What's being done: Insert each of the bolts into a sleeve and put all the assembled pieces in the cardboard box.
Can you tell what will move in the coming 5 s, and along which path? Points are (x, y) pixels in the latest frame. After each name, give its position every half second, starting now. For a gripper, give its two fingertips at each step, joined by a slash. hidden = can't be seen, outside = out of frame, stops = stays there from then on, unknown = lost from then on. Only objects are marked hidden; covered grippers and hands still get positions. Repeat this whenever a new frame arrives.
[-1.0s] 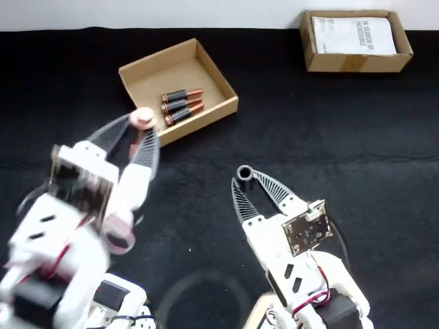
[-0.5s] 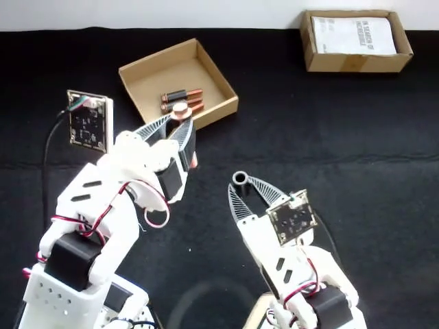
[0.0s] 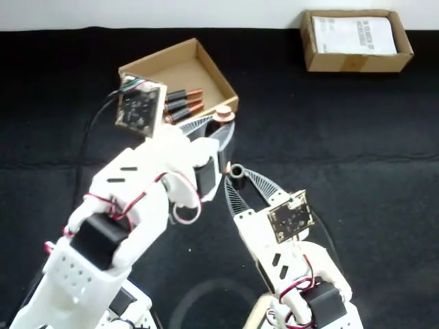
copper bolt: (226, 138) (239, 138) (237, 146) (241, 174) (245, 177) (247, 133) hidden hidden hidden hidden (200, 80)
black sleeve: (237, 177) (238, 177) (239, 178) (242, 177) (245, 178) (247, 135) hidden hidden hidden hidden (196, 75)
left gripper: (214, 117)/(233, 123) (230, 114)/(248, 122) (226, 125)/(244, 130) (231, 158)/(248, 168) (211, 176)/(241, 191) (157, 187)/(166, 190) (109, 179)/(114, 180) (98, 188)/(104, 189) (98, 188)/(103, 189) (97, 185)/(103, 186) (94, 173)/(99, 174)
right gripper: (227, 177)/(245, 170) (228, 177)/(245, 170) (229, 178)/(246, 171) (233, 176)/(250, 169) (234, 175)/(253, 169) (234, 133)/(254, 126) (202, 90)/(218, 81) (187, 84)/(201, 75) (186, 86)/(200, 75) (187, 85)/(203, 73) (201, 69)/(218, 59)

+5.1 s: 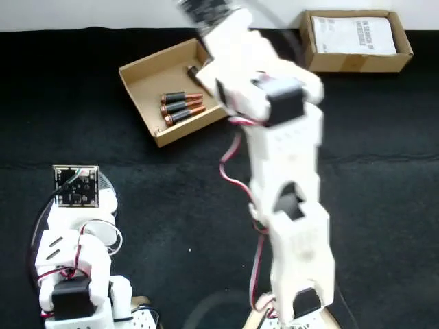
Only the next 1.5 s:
left gripper: (93, 170)/(98, 171) (91, 166)/(97, 166) (107, 183)/(112, 184) (122, 201)/(128, 202)
right gripper: (204, 66)/(222, 56) (251, 117)/(270, 109) (261, 171)/(274, 166) (270, 225)/(278, 222)

